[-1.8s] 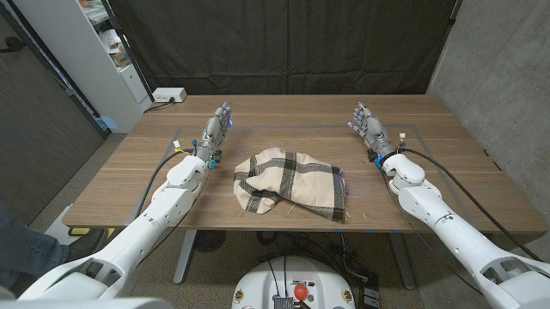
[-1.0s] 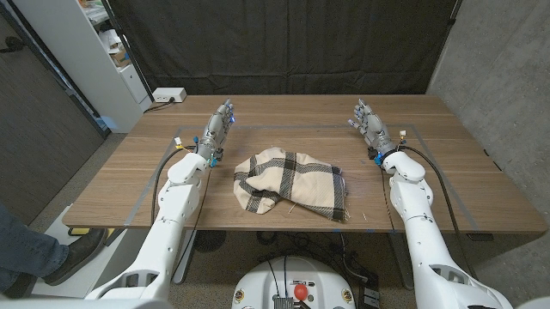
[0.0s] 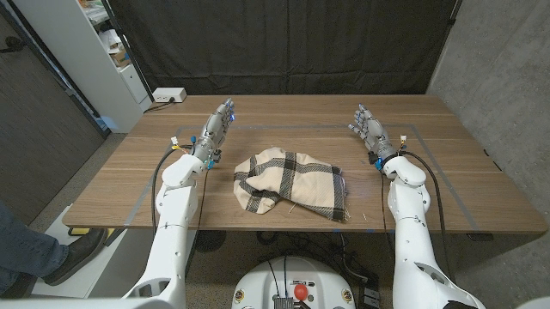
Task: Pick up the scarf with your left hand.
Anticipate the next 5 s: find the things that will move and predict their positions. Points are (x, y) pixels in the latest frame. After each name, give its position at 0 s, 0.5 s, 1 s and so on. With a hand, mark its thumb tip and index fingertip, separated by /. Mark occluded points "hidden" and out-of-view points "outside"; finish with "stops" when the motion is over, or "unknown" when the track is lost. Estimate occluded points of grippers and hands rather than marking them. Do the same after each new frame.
left robot hand: (226, 106)/(230, 99) (227, 105)/(231, 98) (229, 104)/(234, 97) (232, 104)/(237, 96) (233, 102)/(240, 95) (235, 101)/(243, 93) (238, 101)/(246, 92) (241, 101)/(250, 92) (244, 102)/(252, 93) (247, 101)/(253, 93) (252, 102)/(257, 91)

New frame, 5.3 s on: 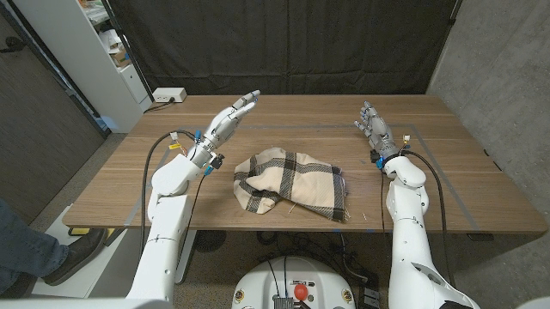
left robot hand: (254, 103)/(260, 91) (257, 105)/(260, 91) (261, 111)/(263, 94) (267, 119)/(267, 97) (274, 125)/(273, 100) (279, 130)/(275, 102) (284, 134)/(279, 104) (287, 139)/(283, 109) (290, 144)/(286, 114) (292, 147)/(289, 117) (294, 152)/(291, 123)

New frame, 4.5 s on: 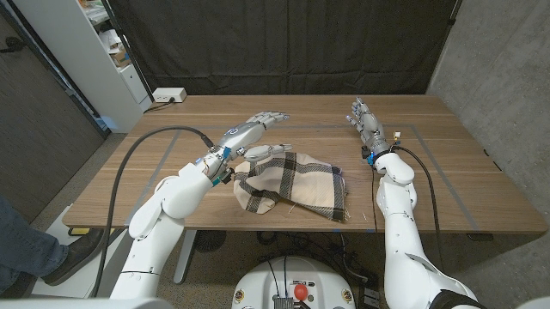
left robot hand: (292, 147)/(289, 117) (294, 152)/(291, 122) (295, 157)/(293, 128) (296, 162)/(295, 132) (297, 167)/(294, 135) (297, 172)/(295, 138) (298, 176)/(297, 142) (299, 180)/(298, 147) (301, 183)/(299, 151) (301, 186)/(300, 154) (302, 190)/(302, 157)

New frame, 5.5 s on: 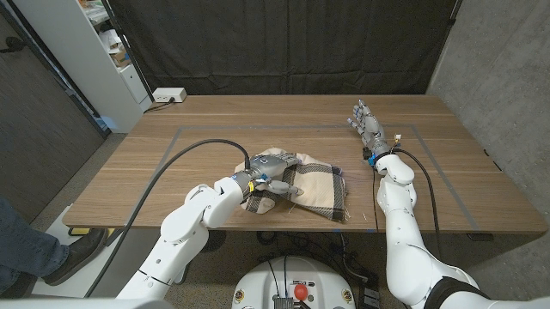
left robot hand: (303, 192)/(302, 160) (303, 193)/(302, 164) (299, 194)/(301, 166) (296, 195)/(300, 167) (292, 194)/(299, 169) (288, 192)/(297, 170) (284, 189)/(295, 172) (282, 187)/(294, 171) (282, 185)/(292, 170) (281, 182)/(291, 168) (281, 178)/(292, 164)

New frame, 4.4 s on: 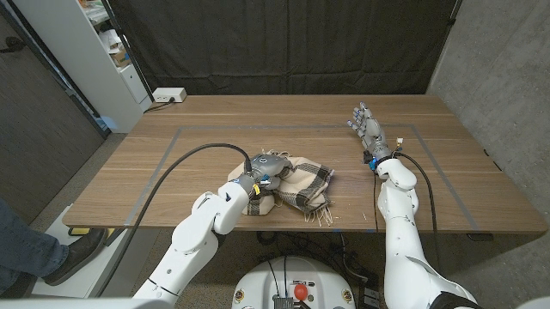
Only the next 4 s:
beige plaid scarf: (284, 183) (283, 180) (283, 178) (283, 174) (283, 169) (284, 165) (284, 159) (284, 154) (284, 150)
left robot hand: (281, 183)/(291, 169) (281, 179)/(292, 164) (281, 174)/(292, 160) (281, 169)/(293, 154) (282, 162)/(293, 147) (283, 155)/(294, 140) (282, 149)/(293, 134) (281, 143)/(293, 127) (281, 140)/(292, 124)

